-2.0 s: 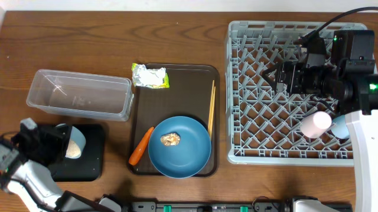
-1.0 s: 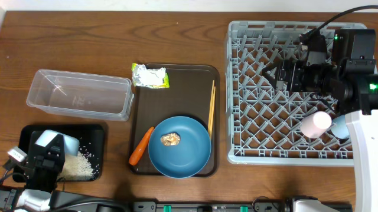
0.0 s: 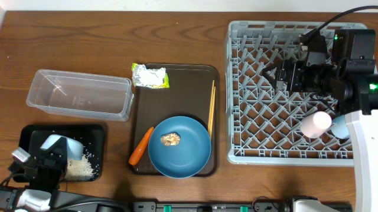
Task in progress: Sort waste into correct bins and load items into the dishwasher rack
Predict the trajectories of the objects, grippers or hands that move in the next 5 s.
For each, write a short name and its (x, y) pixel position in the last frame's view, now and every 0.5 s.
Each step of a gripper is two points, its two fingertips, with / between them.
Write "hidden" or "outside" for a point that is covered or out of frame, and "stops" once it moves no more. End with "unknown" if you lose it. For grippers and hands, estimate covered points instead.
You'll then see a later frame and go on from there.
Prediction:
small light blue bowl: (62, 148) (67, 127) (134, 57) (226, 61) (248, 67) (256, 73) (254, 77) (252, 82) (250, 85) stops
robot's left gripper: (63, 138)/(63, 138) (73, 115)/(74, 115) (160, 64)/(160, 64) (245, 62)/(245, 62) (265, 74)/(266, 75) (269, 78)/(269, 78) (267, 82)/(268, 83) (258, 77)/(265, 84) (244, 79)/(255, 83) (195, 91)/(214, 91) (158, 109)/(177, 112)
robot's right gripper: (265, 71)/(290, 73) (265, 71)/(290, 73) (278, 60)/(305, 66) (296, 63)/(322, 73) (300, 67)/(327, 79) (300, 69)/(327, 81) (299, 71)/(327, 83) stops

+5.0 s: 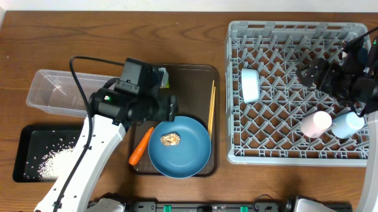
blue plate: (180, 147) (180, 147) (180, 147) (179, 147) (176, 140) (168, 124) (169, 116) (167, 116) (131, 118) (86, 121) (57, 122)
brown mushroom: (170, 140) (170, 140) hidden hidden hidden (159, 108) (165, 102) (166, 103) hidden hidden hidden
robot's left gripper: (158, 109)/(177, 112) (193, 130)/(205, 135) (206, 153)/(216, 157) (206, 139)/(216, 144) (202, 135)/(207, 136) (198, 125)/(199, 125) (199, 125)/(202, 126) (197, 126)/(198, 127) (197, 110)/(198, 110) (140, 103)/(141, 103) (71, 97)/(72, 97)

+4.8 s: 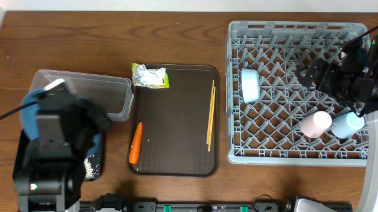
blue plate: (59, 122) (54, 121) (45, 117) (33, 116) (49, 115) (96, 103) (144, 91) (193, 82) (242, 73) (280, 66) (280, 68)
brown mushroom: hidden hidden (61, 135) hidden (42, 147) (44, 160) (45, 170) stops
robot's left gripper: (90, 102)/(91, 101) (66, 96)/(67, 96) (45, 100)/(45, 100) (35, 106)/(35, 106) (29, 115)/(29, 114) (80, 92)/(80, 92) (172, 96)/(172, 96) (248, 42)/(248, 43) (271, 56)/(272, 56) (281, 69)/(281, 69) (276, 64)/(276, 64)
robot's right gripper: (298, 72)/(326, 85) (297, 73)/(325, 86) (297, 73)/(325, 86) (297, 73)/(325, 86) (297, 73)/(325, 86) (297, 73)/(325, 86) (297, 73)/(325, 86) (314, 71)/(342, 88) (337, 74)/(363, 96) stops

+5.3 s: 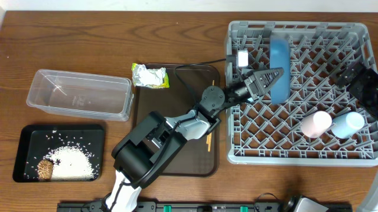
blue plate: (279, 69) (273, 79) (265, 87) stops
orange carrot: hidden hidden (136, 143) (136, 143) (136, 143) (138, 143) (139, 143) (144, 143) (128, 140) (73, 150) (61, 154)
robot's left gripper: (283, 69)/(283, 69) (279, 71)/(287, 74) (260, 79)/(280, 80) (195, 88)/(223, 91) (148, 119)/(172, 124) (134, 144)/(152, 145) (136, 148)/(149, 148) (144, 151)/(148, 151) (129, 144)/(134, 142) (75, 154)/(78, 149) (64, 159)/(66, 153)
robot's right gripper: (337, 76)/(362, 98) (336, 76)/(362, 99) (336, 77)/(363, 99) (335, 76)/(361, 99) (293, 74)/(321, 85) (282, 76)/(310, 83) (282, 75)/(310, 83) (283, 74)/(311, 81) stops

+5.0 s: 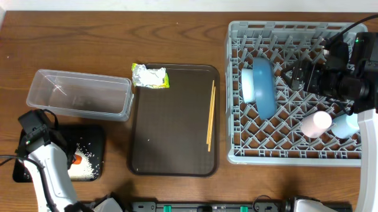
crumpled white napkin: (154, 76) (154, 76) (154, 76) (154, 76) (154, 76) (156, 76) (158, 75) hidden (120, 101) stops
yellow-green foil wrapper: (150, 77) (150, 77) (150, 77) (150, 77) (150, 77) (151, 80) (153, 85) (153, 85) (153, 85) (152, 86) hidden
robot's left gripper: (64, 159)/(66, 153) (64, 156)/(73, 136) (119, 89)/(138, 90) (148, 71)/(166, 76) (151, 78)/(161, 81) (156, 81)/(157, 81) (141, 75)/(142, 75) (98, 85)/(121, 82) (149, 82)/(166, 87) (159, 87)/(173, 93) (169, 93)/(170, 94)

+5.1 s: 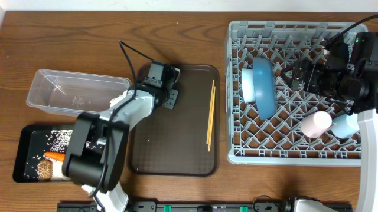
yellow-green foil wrapper: hidden (148, 102) (148, 102) (148, 102) hidden hidden hidden (97, 100) (97, 100) hidden hidden
robot's left gripper: (169, 94)/(169, 94) (160, 85)/(170, 88) (158, 103)/(167, 107) (160, 103)/(160, 103) (134, 86)/(134, 86) (98, 80)/(104, 77) (147, 83)/(157, 84) (205, 116)/(210, 119) (200, 124)/(203, 126) (130, 91)/(149, 92) (97, 97)/(130, 92)
robot's right gripper: (283, 73)/(312, 80) (283, 72)/(312, 80) (283, 73)/(312, 81) (283, 73)/(311, 81) (283, 73)/(311, 81) (283, 73)/(311, 81) (283, 74)/(311, 82) (282, 76)/(311, 84) (274, 78)/(300, 84) (205, 101)/(223, 99) (201, 115)/(207, 116)

